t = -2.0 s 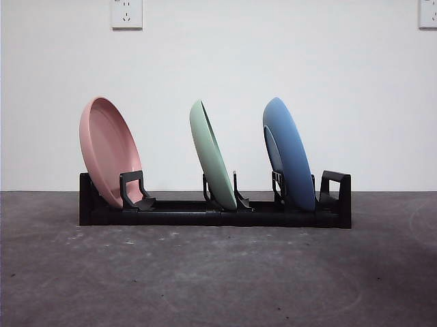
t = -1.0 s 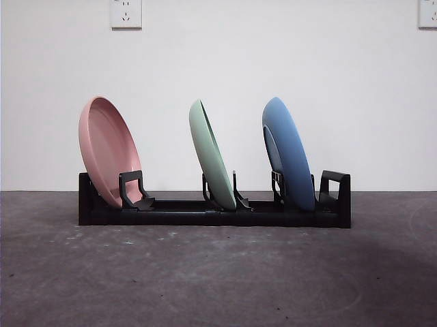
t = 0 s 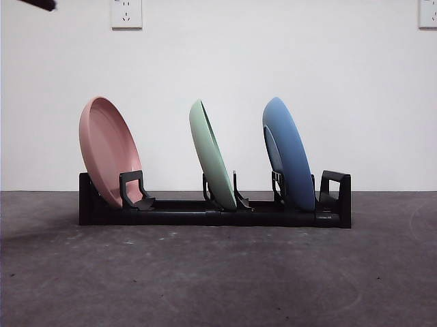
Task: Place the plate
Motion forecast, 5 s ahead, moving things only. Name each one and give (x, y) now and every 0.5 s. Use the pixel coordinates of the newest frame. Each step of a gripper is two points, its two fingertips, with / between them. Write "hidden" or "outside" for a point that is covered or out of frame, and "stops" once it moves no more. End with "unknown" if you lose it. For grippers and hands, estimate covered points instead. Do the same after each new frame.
blue plate: (290, 154) (290, 154) (290, 154) (290, 154) (290, 154) (290, 154) (290, 155) (285, 144) (300, 45) (313, 44) (300, 129)
left gripper: (55, 7)/(82, 0) outside outside (66, 24)/(99, 0) outside outside outside outside outside outside outside
right gripper: outside outside outside (376, 0)/(408, 8) (289, 28)/(327, 68) (255, 83)/(285, 111) (265, 105)/(274, 108) (266, 96)/(272, 98) outside outside (237, 94)/(249, 87)

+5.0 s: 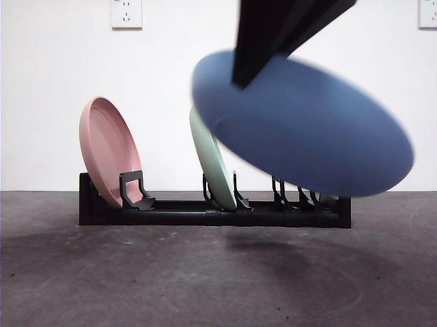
blue plate: (302, 124) (265, 219) (258, 260) (257, 268) stops
pink plate: (111, 153) (111, 153) (111, 153) (111, 153) (111, 153) (111, 153) (111, 153) (111, 153) (110, 152) (104, 139) (99, 109)
left gripper: outside outside outside (39, 48)/(96, 0) (53, 45)/(118, 24) (77, 61)/(129, 87) (63, 86)/(105, 112) (82, 95)/(101, 107) (93, 98)/(100, 102) (100, 82)/(107, 87) (99, 51)/(105, 56)
right gripper: (239, 87)/(251, 80) (188, 223)/(208, 205) (159, 274)/(207, 235) (238, 115)/(287, 128) (346, 3)/(388, 24) outside outside outside outside outside outside

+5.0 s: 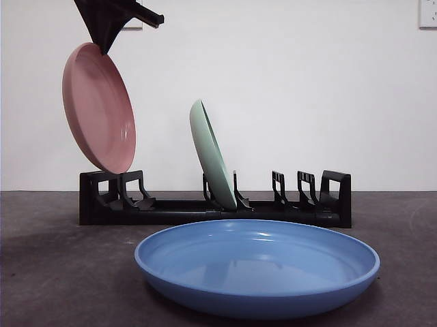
pink plate: (99, 108) (109, 54) (133, 22) (166, 11) (206, 99) (230, 203) (255, 256) stops
left gripper: (99, 50)/(104, 55) (85, 0)/(91, 2) outside outside (148, 75)/(155, 78) (156, 136)/(161, 136) (160, 188)/(171, 178) (141, 137)/(187, 91) (96, 31)/(137, 0) outside outside

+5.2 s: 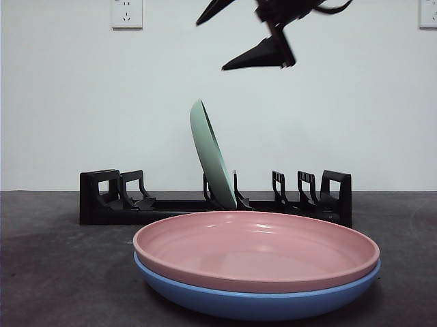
green plate: (212, 155) (212, 155) (212, 155) (211, 146) (209, 116) (211, 52) (254, 20) (274, 5) (286, 30) (285, 120) (266, 225)
right gripper: (197, 24)/(223, 69) (187, 74)/(214, 106) (183, 99)/(202, 117) (189, 100)/(196, 102) (191, 78)/(197, 79) outside outside outside outside (214, 104)/(224, 94) (190, 236)/(206, 221)

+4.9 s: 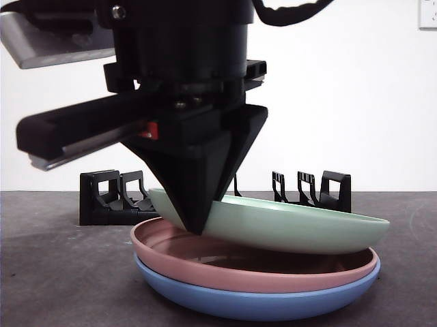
green plate: (268, 222) (255, 244) stops
right gripper: (195, 233)/(206, 221) (178, 205)/(228, 180) (240, 3)/(319, 24) outside outside outside outside outside outside outside outside

